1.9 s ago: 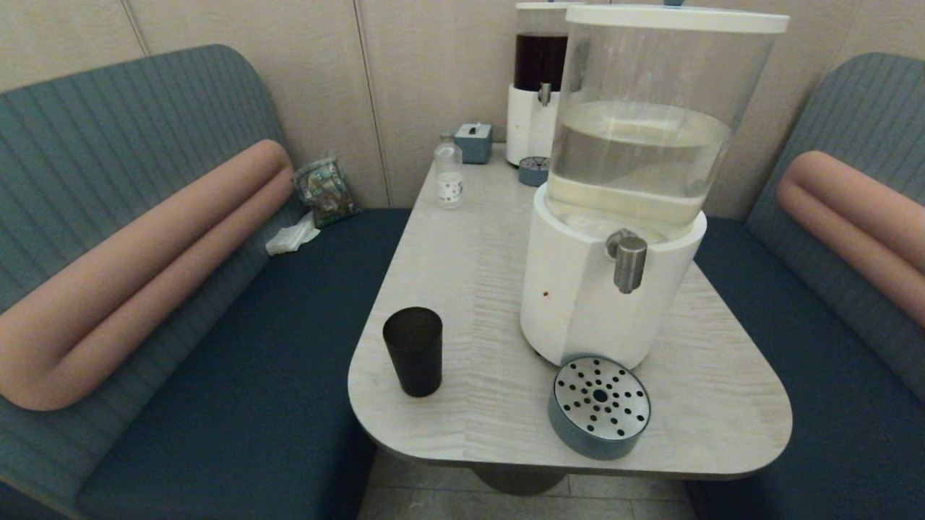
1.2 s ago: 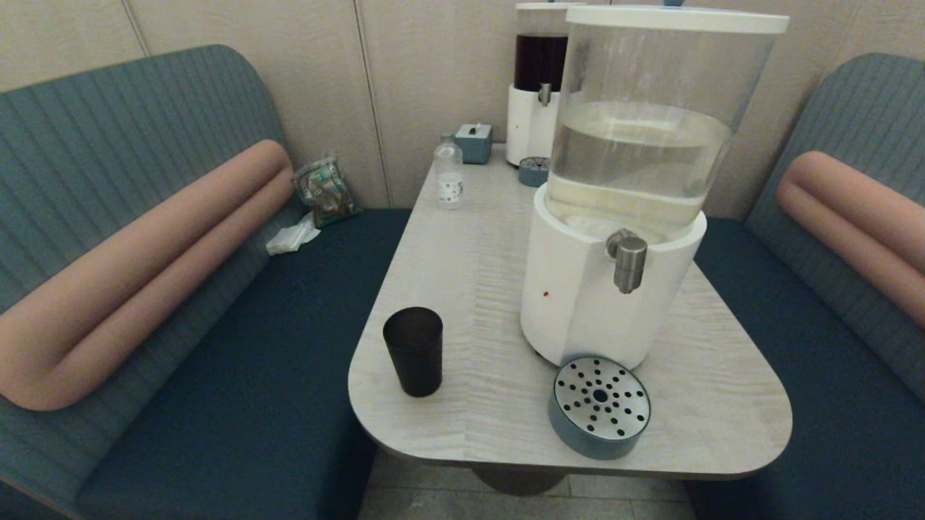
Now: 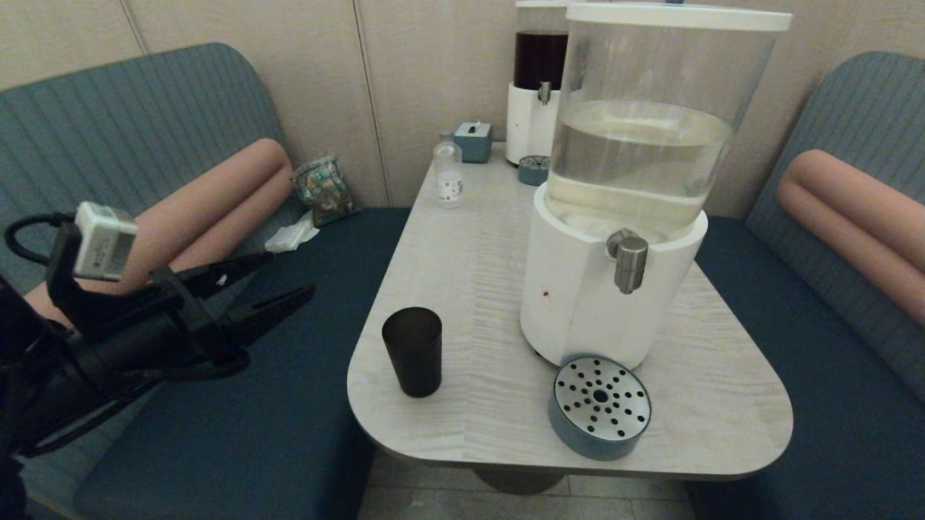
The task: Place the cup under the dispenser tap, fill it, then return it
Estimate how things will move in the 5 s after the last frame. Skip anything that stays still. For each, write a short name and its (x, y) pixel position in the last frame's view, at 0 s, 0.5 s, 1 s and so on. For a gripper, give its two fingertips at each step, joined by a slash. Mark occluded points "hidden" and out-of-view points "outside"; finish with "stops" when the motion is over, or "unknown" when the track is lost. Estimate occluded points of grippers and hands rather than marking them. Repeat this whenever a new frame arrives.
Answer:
black plastic cup: (415, 351) (415, 351) (415, 351) (415, 351) (424, 346) (428, 344) (427, 341) (430, 335) (437, 328) (443, 322) (492, 334)
robot's left gripper: (266, 257)/(306, 287) (307, 337)/(333, 389) (325, 342)/(350, 389) (358, 328)/(383, 370) (382, 321)/(408, 360) (410, 325)/(436, 368) (417, 309)/(446, 349) (425, 315)/(443, 339) (425, 316)/(441, 337) (425, 295)/(444, 317) (492, 307)/(514, 337)

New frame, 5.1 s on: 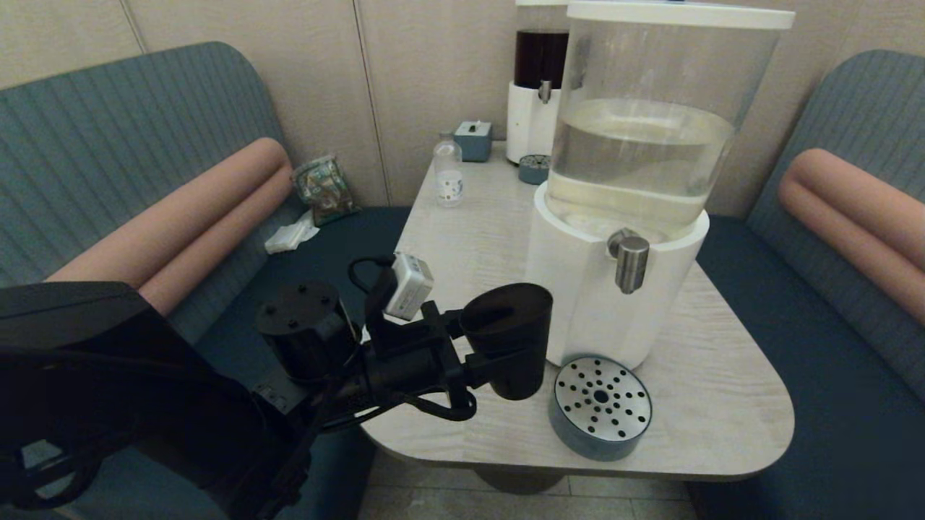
black plastic cup: (510, 339) (560, 358) (581, 357) (599, 355) (608, 354) stops
robot's left gripper: (508, 311)/(531, 343) (556, 330)/(581, 364) (591, 331)/(616, 362) (602, 327)/(626, 356) (601, 324)/(624, 352) (598, 327)/(622, 355) (593, 313)/(631, 356) (586, 313)/(631, 361) (574, 340)/(621, 394) (562, 351)/(610, 412) (499, 346)/(541, 400)

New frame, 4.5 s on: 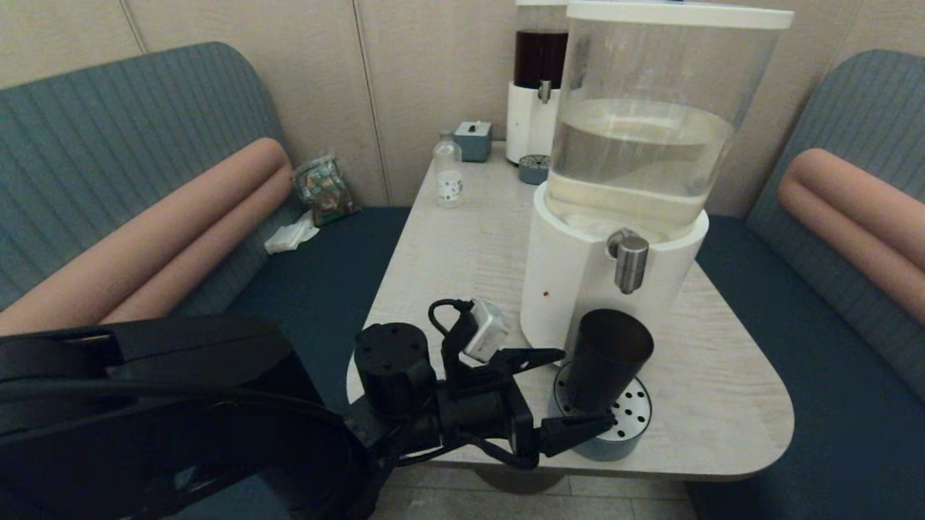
robot's left gripper: (560, 353)/(608, 415) (493, 343)/(532, 393) (310, 269)/(311, 269) outside outside outside outside stops
robot's right gripper: outside outside outside outside outside outside outside outside outside outside (767, 191)/(769, 191)

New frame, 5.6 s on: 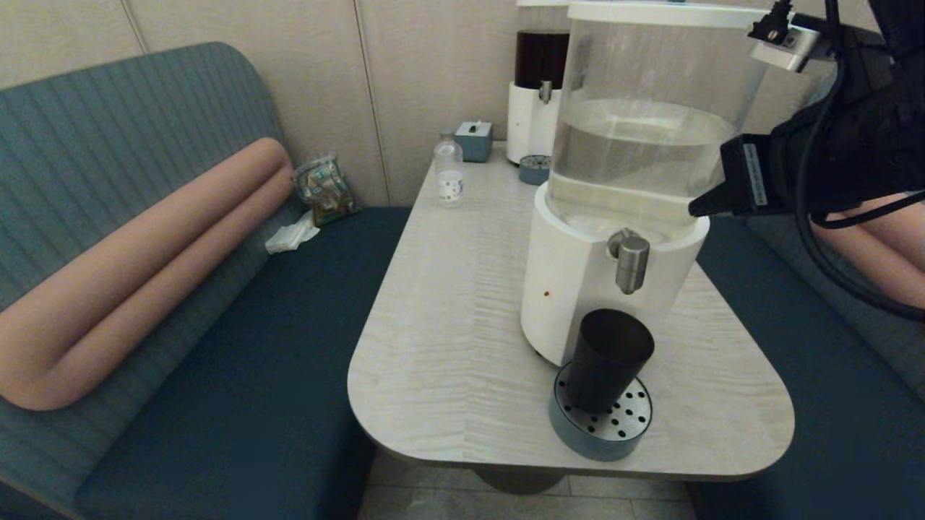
robot's right gripper: (688, 198)/(690, 198) (660, 208)/(662, 208) (651, 217)/(653, 217) (637, 219)/(639, 219) (624, 231)/(626, 231) (616, 234)/(618, 234) (605, 223)/(607, 223) (602, 223)/(603, 223) (628, 203)/(630, 203) (634, 210)/(636, 210) (628, 217)/(630, 217)

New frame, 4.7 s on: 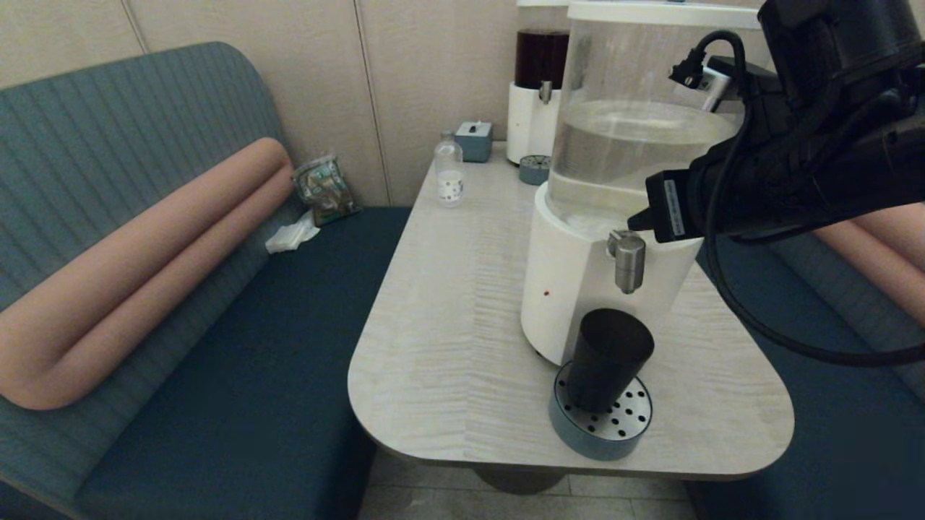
robot's right gripper: (631, 213)/(633, 213) (627, 219)/(629, 219) (620, 226)/(621, 226) (609, 229)/(611, 229) (599, 234)/(600, 233) (596, 237)/(597, 237) (598, 240)/(599, 240) (596, 240)/(597, 239) (582, 229)/(584, 228) (584, 224)/(585, 224) (610, 194)/(612, 193)

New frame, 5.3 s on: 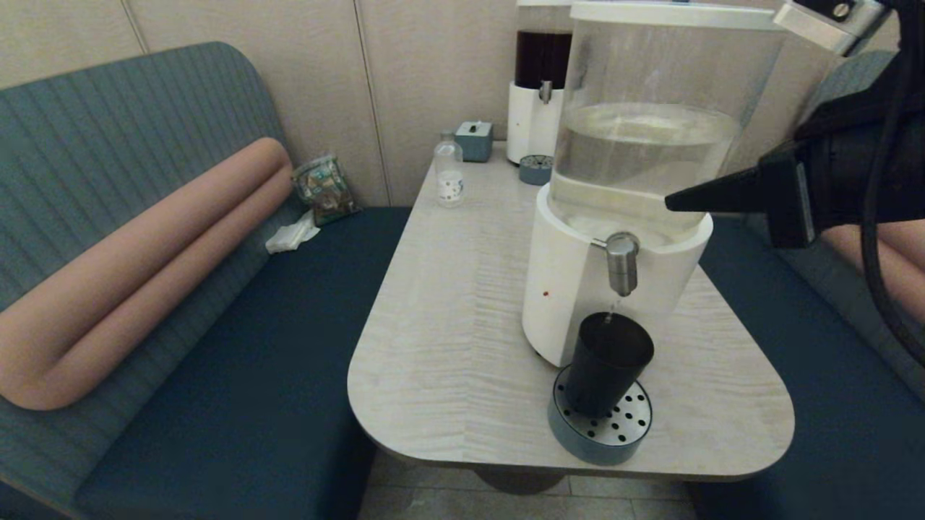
robot's right gripper: (665, 189)/(667, 188) (758, 205)/(761, 204) (652, 177)/(654, 176) (588, 208)/(589, 207) (580, 229)/(582, 228) (583, 235)/(585, 234) (590, 229)/(591, 228) (592, 233)/(594, 232) (602, 230)/(603, 229) (606, 231)/(608, 229) (609, 232)/(611, 231)

